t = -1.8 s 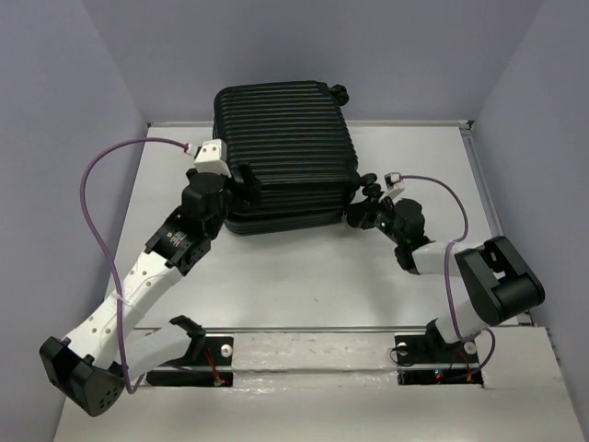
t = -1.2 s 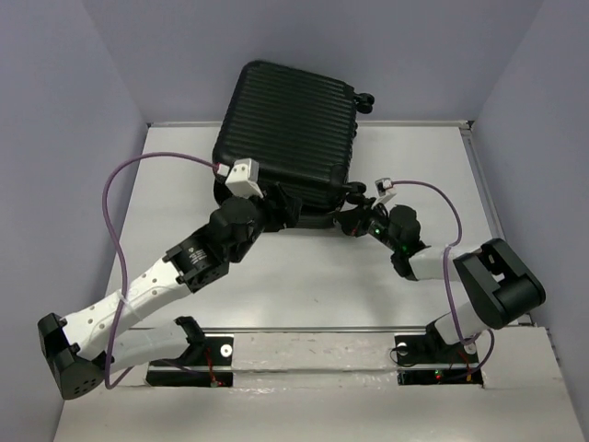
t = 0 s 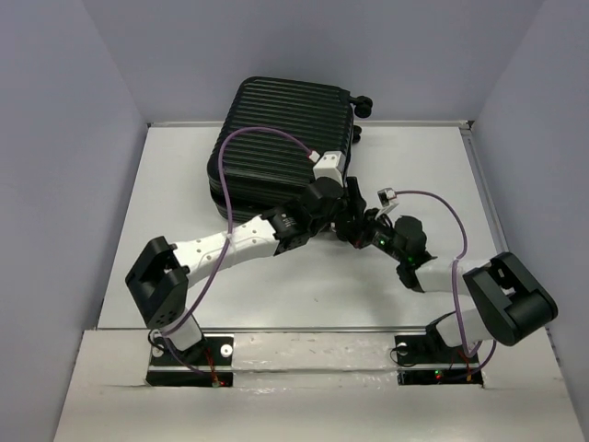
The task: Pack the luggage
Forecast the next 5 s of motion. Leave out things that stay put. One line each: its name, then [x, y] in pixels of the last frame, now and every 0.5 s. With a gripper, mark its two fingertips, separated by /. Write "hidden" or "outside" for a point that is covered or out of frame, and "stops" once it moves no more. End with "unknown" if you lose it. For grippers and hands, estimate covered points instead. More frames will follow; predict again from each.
robot's left gripper: [343, 202]/[365, 203] [343, 204]/[364, 205] [348, 201]/[358, 201] [354, 199]/[354, 199] [353, 198]/[353, 198] [354, 198]/[354, 198] [352, 195]/[352, 195] [354, 195]/[354, 195] [359, 195]/[359, 195] [395, 159]/[395, 159] [325, 202]/[348, 206]
robot's right gripper: [334, 226]/[334, 226] [334, 232]/[334, 232] [328, 233]/[337, 229] [330, 223]/[339, 219] [334, 211]/[345, 208] [336, 216]/[350, 210] [331, 211]/[341, 206] [331, 215]/[337, 212] [332, 216]/[332, 216] [309, 232]/[309, 232] [315, 232]/[315, 232]

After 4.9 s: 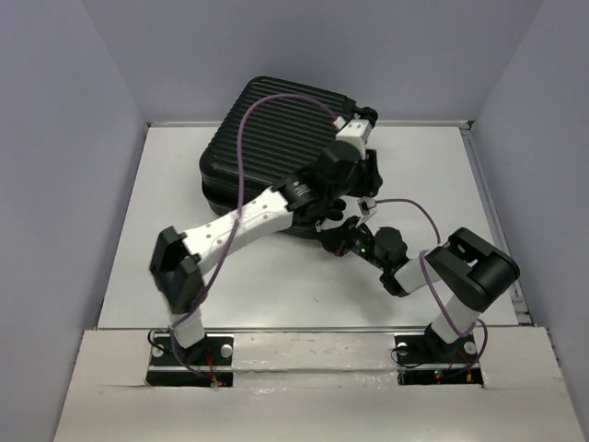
robot's left gripper: [366, 178]/[382, 180] [308, 215]/[335, 215] [323, 214]/[347, 212] [340, 210]/[345, 210] [364, 189]/[364, 189] [361, 176]/[361, 176] [301, 218]/[321, 219] [325, 222]/[346, 221] [333, 217]/[357, 213] [348, 210]/[364, 206] [351, 203]/[368, 198]
robot's right gripper: [315, 231]/[315, 231] [315, 233]/[315, 233] [315, 235]/[315, 235] [317, 233]/[317, 233] [315, 230]/[315, 230] [308, 238]/[308, 238] [319, 240]/[319, 240] [319, 241]/[319, 241] [323, 239]/[323, 239] [327, 234]/[327, 234] [319, 223]/[319, 223]

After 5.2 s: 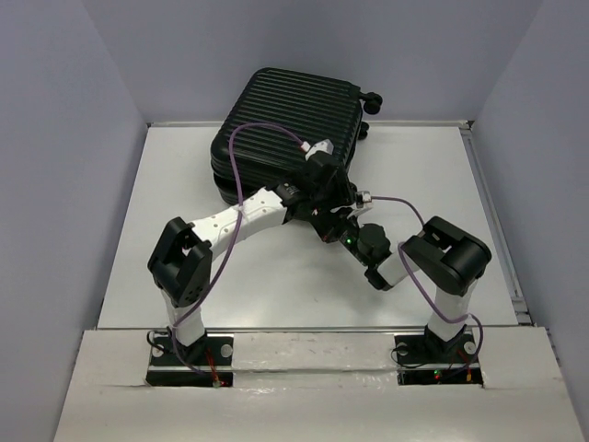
black ribbed suitcase: [288, 146] [293, 146] [300, 147] stops
robot's left gripper: [341, 202]/[358, 198] [355, 204]/[371, 202] [385, 176]/[388, 176] [299, 151]/[328, 150] [201, 191]/[227, 179] [214, 186]/[238, 176] [218, 187]/[242, 177] [223, 189]/[247, 180] [237, 193]/[260, 186] [264, 198]/[285, 192] [222, 180]/[249, 174]
robot's right gripper: [306, 217]/[306, 217] [316, 227]/[316, 227] [297, 229]/[297, 229] [315, 232]/[332, 225] [342, 212]/[365, 210] [342, 210]/[360, 209] [346, 200]/[359, 200] [352, 198]/[359, 199] [347, 199]/[348, 199] [276, 241]/[277, 241] [338, 209]/[355, 206]

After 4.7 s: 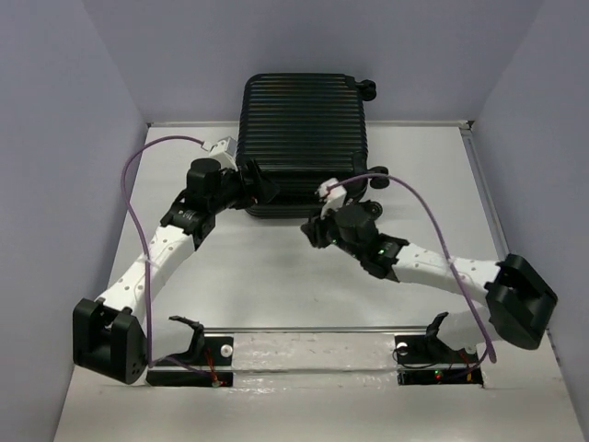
black ribbed suitcase: [303, 146] [303, 146] [303, 146] [303, 146] [303, 146] [301, 146] [301, 146] [301, 146] [297, 154] [290, 168] [283, 181]
robot's left gripper: [255, 192]/[278, 188] [222, 183]/[248, 176] [224, 183]/[250, 176] [226, 184]/[252, 178] [240, 188]/[264, 180] [249, 187]/[273, 181] [210, 146]/[238, 136] [238, 155]/[258, 147] [252, 184]/[276, 177] [287, 183]/[313, 182] [254, 184]/[282, 184]
robot's right gripper: [301, 226]/[308, 222] [339, 212]/[356, 210] [342, 204]/[354, 203] [350, 203]/[353, 203] [318, 214]/[320, 214] [258, 247]/[258, 247] [354, 136]/[383, 138] [342, 128]/[362, 134] [344, 126]/[358, 127] [314, 114]/[330, 114] [342, 114]/[360, 109]

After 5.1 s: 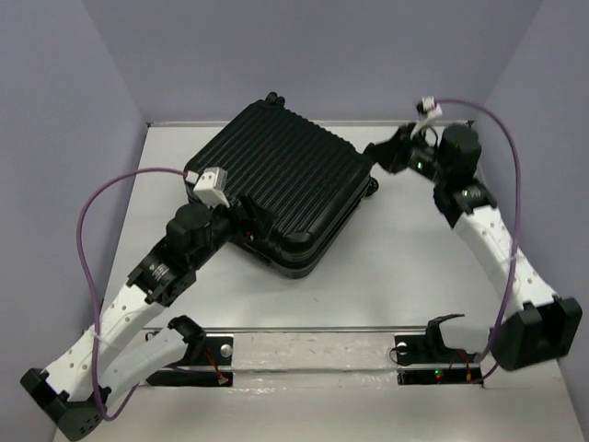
black ribbed suitcase: [281, 185] [281, 185] [281, 185] [280, 185] [280, 185] [280, 185] [289, 179] [301, 170] [304, 168] stops
robot's left gripper: [249, 212]/[276, 213] [260, 247]/[282, 251] [264, 245]/[286, 250] [266, 244]/[288, 248] [266, 243]/[289, 246] [267, 243]/[289, 246] [274, 238]/[296, 239] [292, 222]/[315, 223] [285, 187]/[313, 186] [216, 108]/[246, 100] [228, 124]/[251, 118]
robot's right gripper: [366, 148]/[367, 147] [370, 211]/[376, 211] [367, 204]/[370, 205] [365, 193]/[365, 192] [358, 202]/[358, 202] [355, 205]/[355, 205] [349, 210]/[349, 210] [298, 259]/[298, 259] [278, 284]/[298, 271] [340, 227]/[365, 228] [360, 174]/[383, 185]

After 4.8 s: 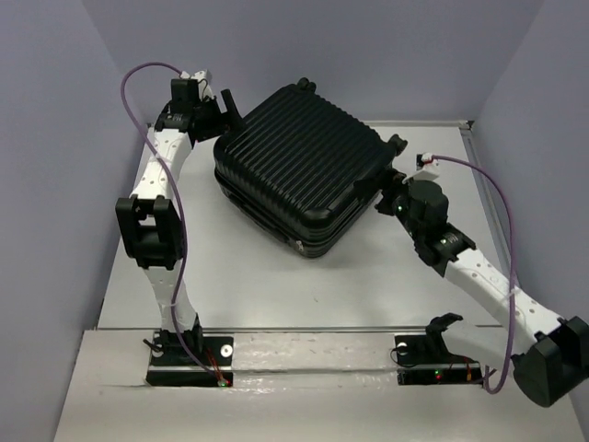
black ribbed suitcase: [305, 168] [302, 163] [289, 173] [288, 176] [288, 178] [287, 180] [286, 180] [286, 180] [285, 178] [260, 184] [260, 178]
robot's left gripper: [221, 132]/[246, 124] [233, 131]/[251, 127] [216, 187]/[235, 181] [208, 183]/[235, 181] [211, 214]/[238, 212] [226, 229]/[249, 227] [229, 230]/[251, 229] [229, 230]/[252, 230] [238, 233]/[258, 232] [265, 229]/[283, 229] [225, 210]/[252, 207]
robot's right gripper: [358, 181]/[383, 189] [353, 163]/[371, 172] [330, 123]/[349, 130] [340, 113]/[356, 116] [370, 211]/[373, 210] [366, 223]/[373, 221] [362, 209]/[368, 207] [362, 210]/[363, 209] [357, 207]/[357, 207] [297, 258]/[297, 258] [311, 238]/[311, 238]

